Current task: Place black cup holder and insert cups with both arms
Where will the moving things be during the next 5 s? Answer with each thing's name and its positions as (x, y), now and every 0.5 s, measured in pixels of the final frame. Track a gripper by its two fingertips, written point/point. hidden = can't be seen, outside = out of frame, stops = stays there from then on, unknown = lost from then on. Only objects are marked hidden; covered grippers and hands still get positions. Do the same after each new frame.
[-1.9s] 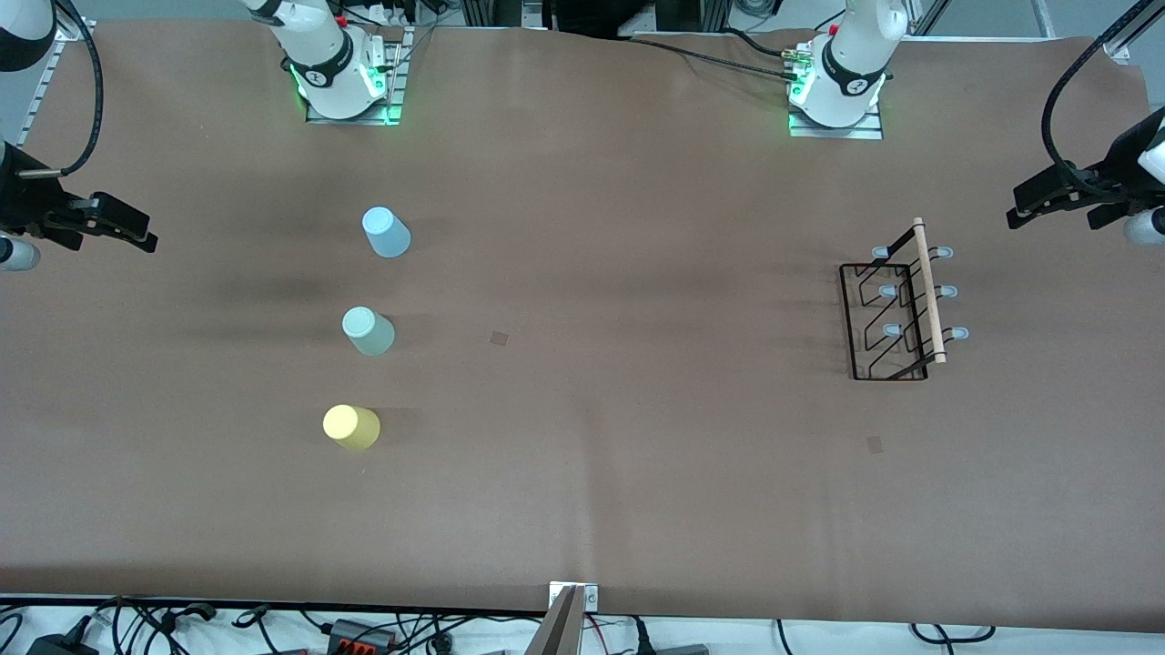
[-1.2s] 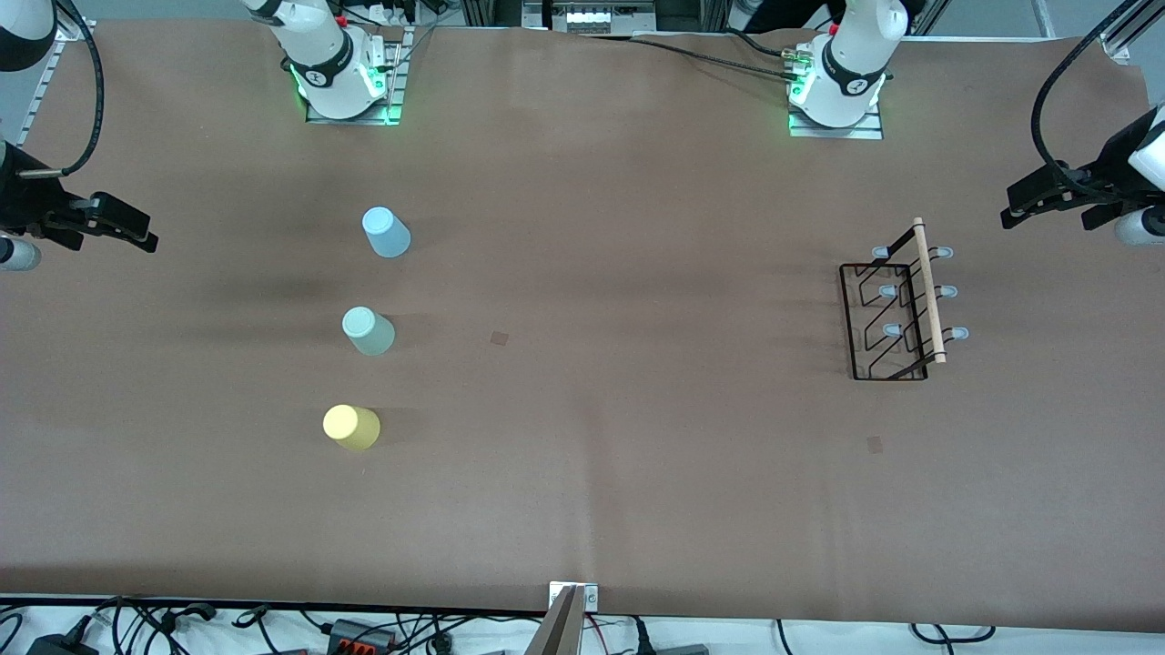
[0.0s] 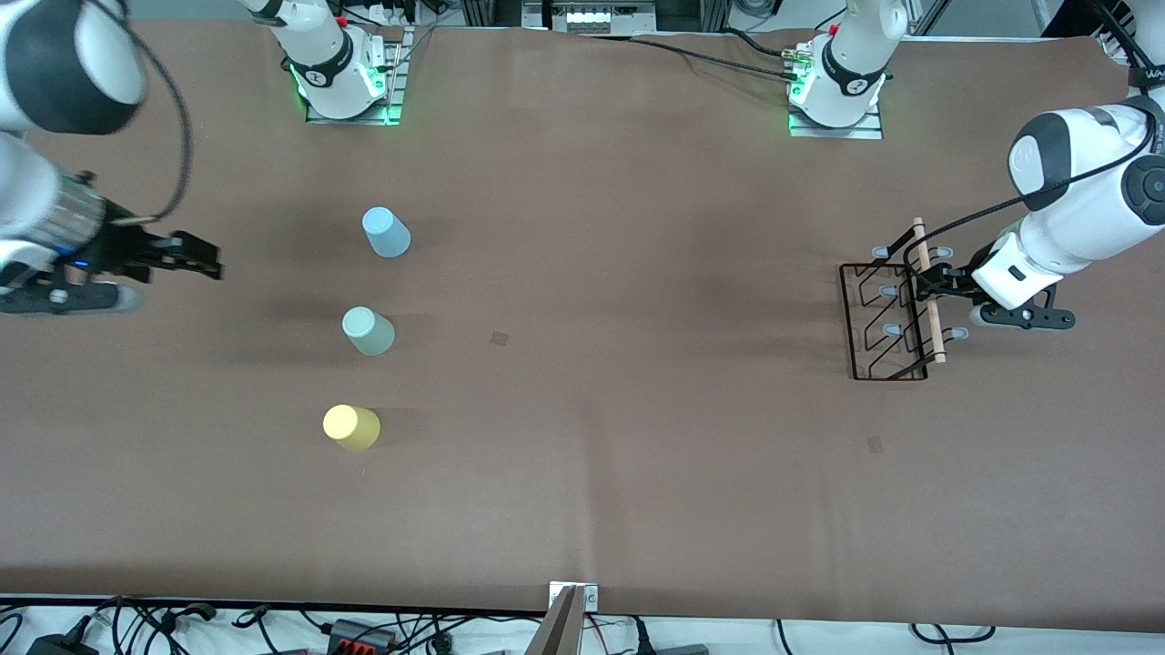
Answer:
black wire cup holder with wooden handle: (899, 309) (899, 309) (898, 308) (848, 307) (738, 306) (629, 306) (558, 304) (548, 306) stops
pale green cup: (368, 329) (368, 329) (368, 329) (368, 330) (369, 330) (369, 331) (353, 322) (356, 317) (403, 299) (456, 275) (491, 253)
robot's left gripper: (921, 297)/(973, 301) (917, 294)/(951, 296) (923, 288)/(931, 288) (900, 291)/(910, 293) (795, 295)/(805, 297) (632, 285)/(642, 285) (550, 286)/(559, 286) (532, 285)/(547, 285) (596, 307)/(649, 304) (804, 305)/(871, 295) (1002, 229)/(1080, 221)
robot's right gripper: (149, 276)/(214, 274) (277, 318)/(335, 317) (319, 331)/(371, 335) (324, 324)/(373, 332) (333, 322)/(381, 331) (343, 322)/(379, 328) (323, 312)/(358, 317) (322, 308)/(358, 314) (349, 303)/(383, 308) (436, 262)/(472, 266) (465, 240)/(501, 244)

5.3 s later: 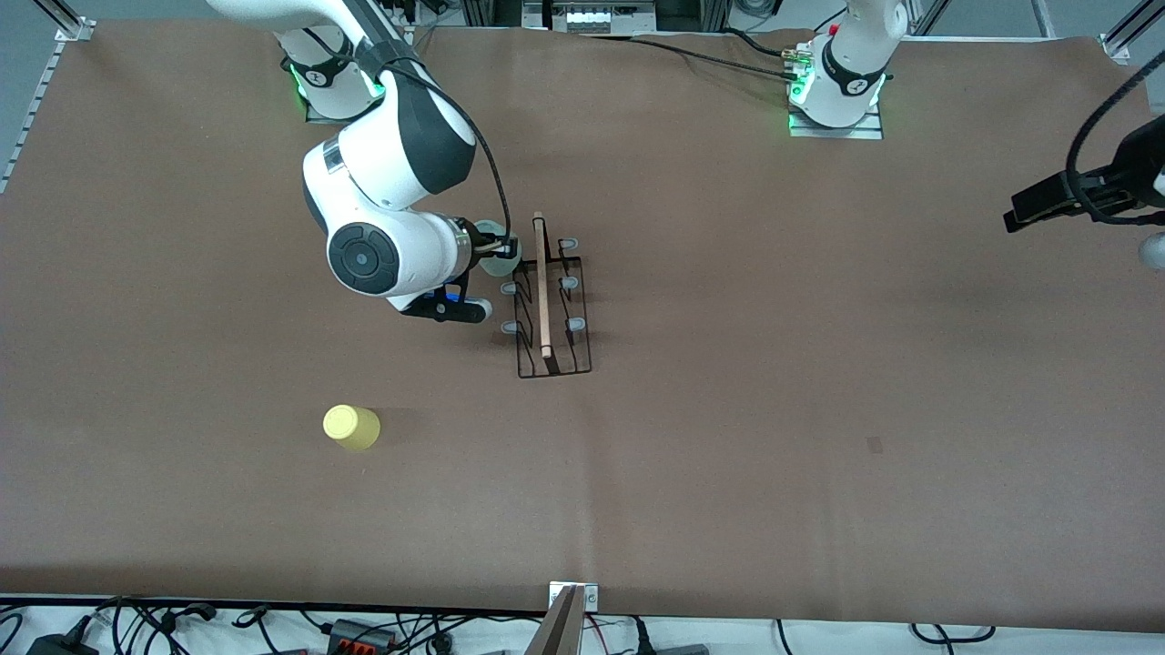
yellow cup: (351, 426) (351, 426) (351, 426) (351, 426) (351, 426) (352, 425) (378, 411) (404, 396) (446, 371) (496, 340) (503, 333)
robot's left gripper: (1011, 223)/(1089, 213) (1026, 208)/(1107, 200) (1035, 193)/(1115, 185) (1040, 197)/(1120, 188) stops
robot's right gripper: (469, 239)/(504, 243) (477, 239)/(512, 243) (477, 246)/(521, 252) (395, 298)/(449, 317) (298, 412)/(348, 424) (314, 427)/(364, 434) (323, 425)/(359, 427) (347, 408)/(386, 406) (442, 356)/(482, 355) (469, 339)/(509, 339) (477, 333)/(516, 333)

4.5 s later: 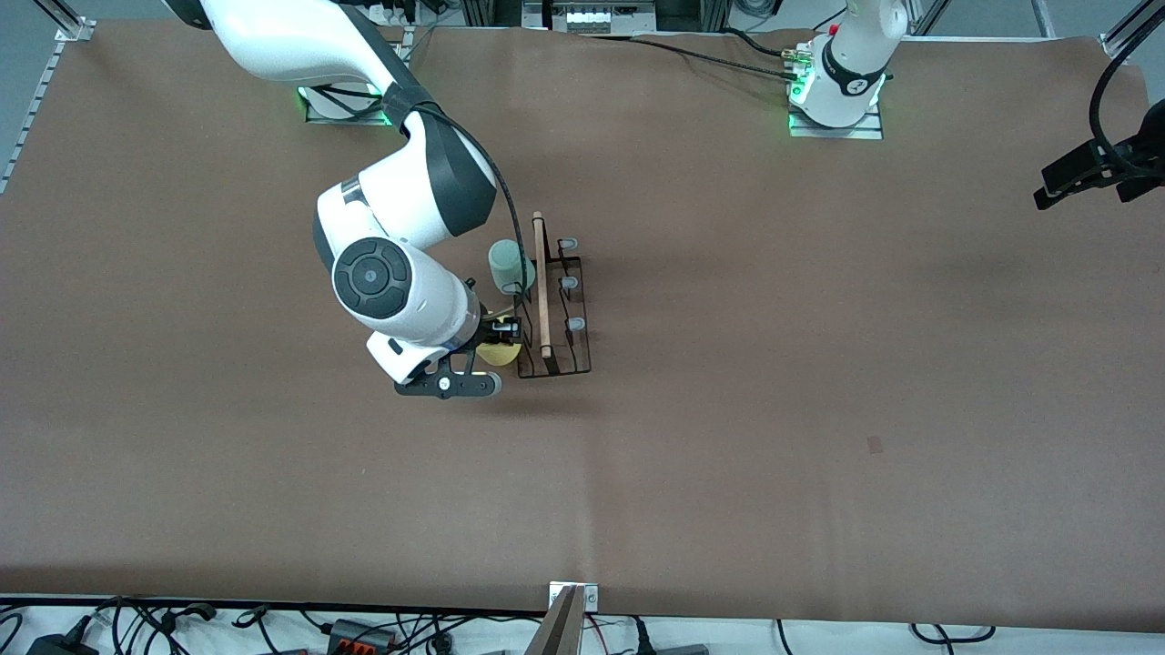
yellow cup: (495, 340) (502, 334) (510, 328) stops
robot's right gripper: (468, 339)/(508, 339) (476, 334)/(515, 334) (480, 330)/(518, 330) (482, 324)/(525, 324) (438, 342)/(495, 347) (332, 357)/(393, 368) (179, 362)/(238, 379) (44, 329)/(113, 336) (63, 302)/(132, 307) (73, 270)/(142, 274) (73, 271)/(141, 275)

